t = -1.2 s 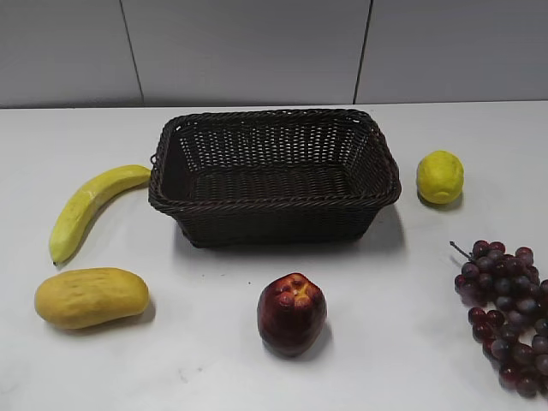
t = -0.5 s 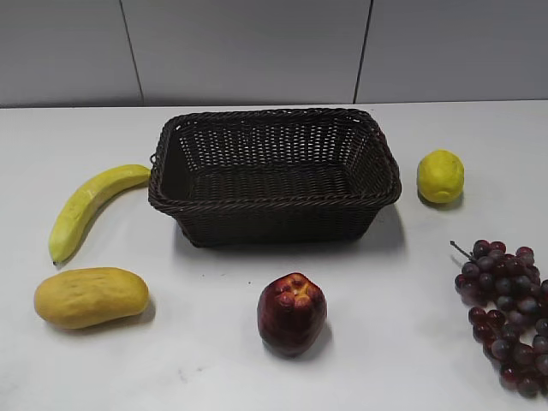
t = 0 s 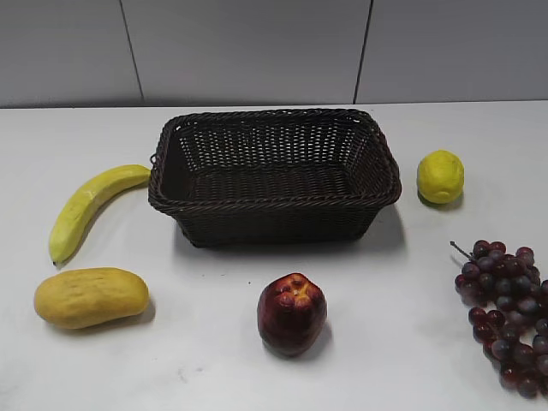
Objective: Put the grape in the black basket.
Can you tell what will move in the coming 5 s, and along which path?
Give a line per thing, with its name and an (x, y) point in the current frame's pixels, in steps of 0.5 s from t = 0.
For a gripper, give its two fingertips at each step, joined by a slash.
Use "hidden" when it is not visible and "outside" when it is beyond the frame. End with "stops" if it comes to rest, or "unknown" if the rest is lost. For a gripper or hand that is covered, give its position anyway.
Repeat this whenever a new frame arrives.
bunch of purple grapes: (510, 312) (510, 312) (510, 312) (503, 308) (476, 218) (449, 125) (402, 61) (273, 146) (289, 176) stops
robot's right gripper: outside outside (546, 310)/outside (512, 336)/outside (534, 322)/outside (541, 64)/outside (363, 8)/outside (281, 147)/(289, 132) (276, 143)/(298, 109) (428, 75)/(468, 69) (528, 102)/outside

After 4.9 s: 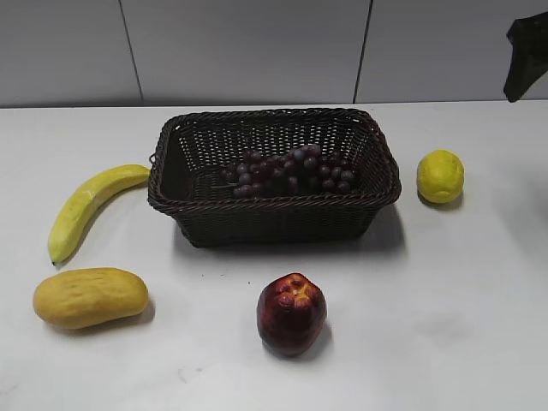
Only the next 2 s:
robot's right gripper: (511, 91)/outside outside outside outside outside

